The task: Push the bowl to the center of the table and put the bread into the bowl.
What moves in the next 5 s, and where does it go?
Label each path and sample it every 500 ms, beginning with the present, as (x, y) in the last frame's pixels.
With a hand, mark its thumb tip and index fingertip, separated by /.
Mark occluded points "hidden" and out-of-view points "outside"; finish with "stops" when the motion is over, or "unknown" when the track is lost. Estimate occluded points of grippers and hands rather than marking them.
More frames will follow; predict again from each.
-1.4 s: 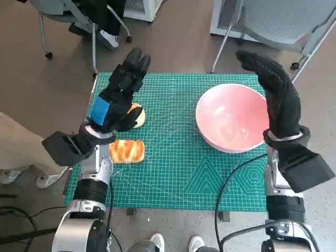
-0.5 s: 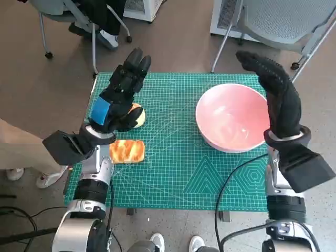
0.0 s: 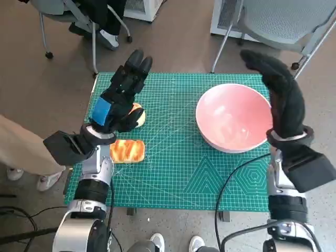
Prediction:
left robot hand: (142, 110)/(150, 58) (142, 110)/(150, 59) (142, 110)/(150, 60) (140, 110)/(148, 59) (138, 110)/(145, 58) (136, 109)/(142, 57) (135, 110)/(141, 57) (133, 111)/(138, 58) (131, 111)/(137, 59) (130, 113)/(135, 60) (128, 113)/(134, 60)
right robot hand: (269, 79)/(242, 52) (294, 70)/(271, 52) (320, 60)/(300, 51) (329, 62)/(309, 56) (328, 70)/(304, 65) (328, 78)/(299, 74) (320, 82)/(293, 79) (317, 85)/(291, 83) (312, 87)/(287, 85) (306, 89)/(282, 88) (300, 90)/(276, 89)
human hand on the left: outside outside outside outside outside outside (32, 81)/(33, 88) (57, 74)/(60, 82) (69, 76)/(70, 85) (68, 76)/(69, 83) (77, 62)/(78, 67)
human hand on the right: outside outside outside outside outside (38, 25)/(44, 31) (57, 24)/(64, 30) (84, 17)/(90, 23) (113, 22)/(119, 28) (139, 30)/(143, 34) (165, 29)/(169, 34)

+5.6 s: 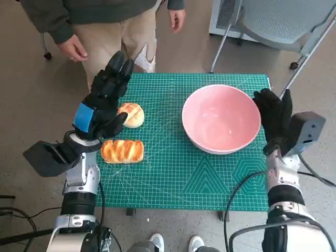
pink bowl: (221, 119) (214, 120) (202, 122) (192, 124) stops
left robot hand: (126, 114)/(131, 60) (125, 112)/(129, 59) (124, 112)/(127, 59) (124, 112)/(127, 59) (124, 112)/(127, 60) (123, 113)/(126, 59) (122, 112)/(124, 58) (118, 131)/(114, 67) (107, 167)/(116, 105) (106, 172)/(124, 120) (109, 168)/(134, 127)
right robot hand: (288, 90)/(265, 89) (278, 89)/(256, 89) (263, 87)/(242, 88) (251, 84)/(230, 85) (257, 79)/(234, 79) (265, 68)/(238, 60) (255, 73)/(227, 54) (246, 81)/(218, 58) (243, 84)/(213, 61) stops
human hand on the left: (86, 55)/(88, 59) (87, 55)/(89, 59) (88, 54)/(89, 58) (87, 52)/(89, 56) (87, 51)/(89, 55) (87, 51)/(89, 55) (87, 51)/(89, 55) (85, 51)/(87, 55) (90, 50)/(92, 53) (89, 50)/(91, 53) (87, 50)/(89, 54)

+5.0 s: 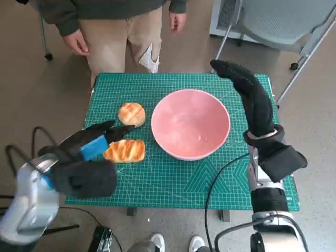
left robot hand: (109, 168)/(134, 127) (120, 165)/(139, 122) (125, 164)/(141, 119) (128, 164)/(144, 121) (129, 162)/(145, 123) (130, 161)/(144, 124) (130, 162)/(144, 130) (129, 166)/(144, 140) (128, 169)/(144, 151) stops
right robot hand: (241, 85)/(212, 62) (242, 87)/(213, 65) (244, 90)/(216, 68) (246, 89)/(217, 67) (246, 89)/(218, 67) (247, 89)/(219, 67) (247, 89)/(219, 67) (247, 89)/(219, 67) stops

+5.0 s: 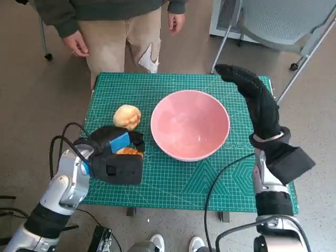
rectangular bread loaf: (122, 154) (120, 138) (118, 119) (127, 110) (153, 106) (174, 118) (186, 127) (186, 126) stops
left robot hand: (127, 168)/(143, 150) (123, 156)/(142, 131) (124, 136)/(142, 109) (133, 125)/(149, 101) (155, 122)/(173, 101) (179, 121)/(195, 101) (194, 120)/(209, 99) (193, 117)/(211, 93) (193, 115)/(213, 88) (176, 109)/(198, 71) (144, 106)/(161, 55)
right robot hand: (245, 89)/(216, 67) (245, 88)/(217, 66) (244, 88)/(216, 66) (242, 88)/(214, 66) (243, 88)/(215, 66) (246, 90)/(218, 68) (248, 92)/(221, 69) (249, 93)/(222, 70) (250, 93)/(223, 70) (249, 94)/(222, 71) (244, 94)/(218, 71)
human hand on the left: (87, 51)/(89, 56) (87, 51)/(89, 55) (85, 54)/(82, 57) (105, 67)/(98, 77) (115, 94)/(107, 105) (119, 104)/(110, 115) (117, 98)/(109, 109) (106, 78)/(101, 86) (95, 58)/(93, 63) (84, 51)/(84, 56) (85, 50)/(83, 54)
human hand on the right: (171, 28)/(173, 34) (171, 28)/(173, 34) (172, 28)/(174, 33) (171, 22)/(173, 27) (169, 9)/(172, 15) (165, 6)/(167, 12) (162, 8)/(164, 15) (163, 16)/(166, 22) (164, 24)/(167, 30) (163, 31)/(165, 37) (167, 33)/(168, 39)

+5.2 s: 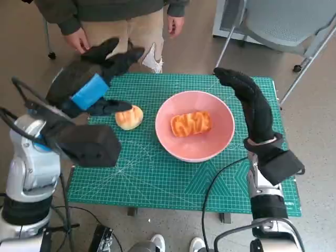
left robot hand: (131, 106)/(143, 50) (127, 120)/(139, 69) (129, 123)/(143, 76) (131, 123)/(145, 79) (132, 124)/(142, 83) (132, 126)/(140, 87) (131, 127)/(137, 90) (131, 129)/(135, 94) (131, 132)/(135, 97) (132, 135)/(136, 101) (132, 134)/(136, 103)
right robot hand: (242, 93)/(215, 71) (238, 93)/(211, 71) (237, 94)/(210, 72) (239, 94)/(211, 72) (242, 94)/(215, 72) (245, 94)/(218, 71) (246, 94)/(219, 71) (246, 94)/(219, 71) (246, 95)/(220, 73) (247, 97)/(221, 75) (248, 97)/(222, 75)

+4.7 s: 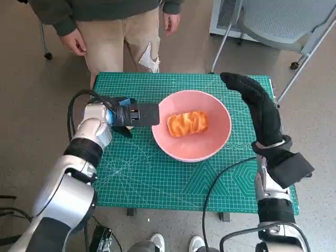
left robot hand: (132, 137)/(136, 102) (132, 132)/(136, 103) (132, 129)/(136, 105) (132, 129)/(137, 106) (131, 124)/(136, 104) (129, 114)/(135, 98) (127, 101)/(135, 87) (125, 89)/(135, 76) (125, 89)/(135, 73) (127, 104)/(135, 77) (130, 119)/(135, 80)
right robot hand: (248, 97)/(222, 75) (249, 97)/(223, 75) (249, 97)/(223, 75) (249, 98)/(223, 76) (249, 98)/(223, 76) (249, 97)/(222, 76) (247, 96)/(220, 74) (245, 94)/(217, 71) (244, 93)/(216, 71) (244, 94)/(217, 72) (244, 96)/(217, 74)

